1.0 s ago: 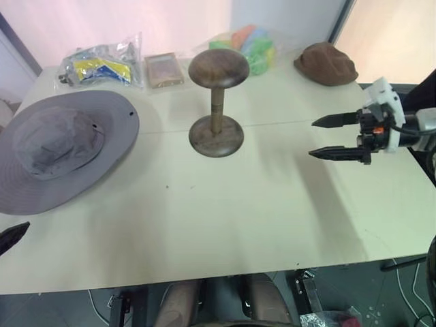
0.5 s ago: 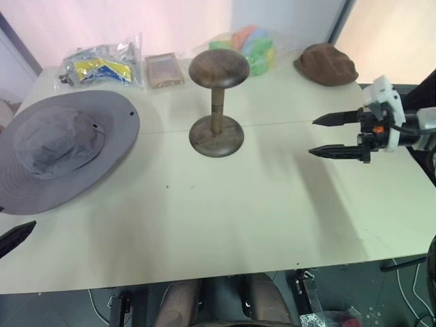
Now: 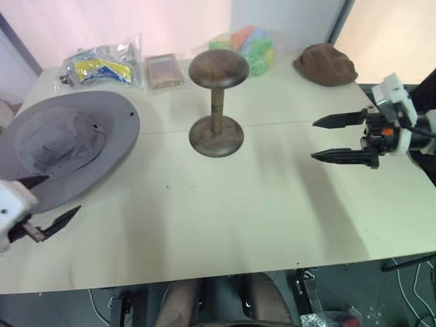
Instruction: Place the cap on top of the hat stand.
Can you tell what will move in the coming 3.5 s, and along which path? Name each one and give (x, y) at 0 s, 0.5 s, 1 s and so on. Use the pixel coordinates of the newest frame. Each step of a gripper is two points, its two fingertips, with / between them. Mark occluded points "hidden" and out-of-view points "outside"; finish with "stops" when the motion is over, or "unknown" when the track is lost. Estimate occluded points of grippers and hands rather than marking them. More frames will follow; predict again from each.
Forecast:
gray wide-brimmed hat: (62, 149) (67, 146) (69, 139) (84, 104) (208, 15) (229, 83) (228, 97) (229, 106)
left gripper: (49, 176)/(81, 206) (84, 162)/(107, 189) (87, 157)/(94, 165) (85, 97)/(91, 102) (173, 0)/(176, 0) (204, 72)/(202, 76) (201, 112)/(199, 116) (200, 136)/(198, 140)
right gripper: (312, 125)/(311, 155) (302, 138)/(307, 180) (310, 129)/(311, 171) (330, 112)/(322, 151) (369, 91)/(357, 125) (398, 106)/(373, 138) (386, 115)/(362, 146) (381, 118)/(358, 149)

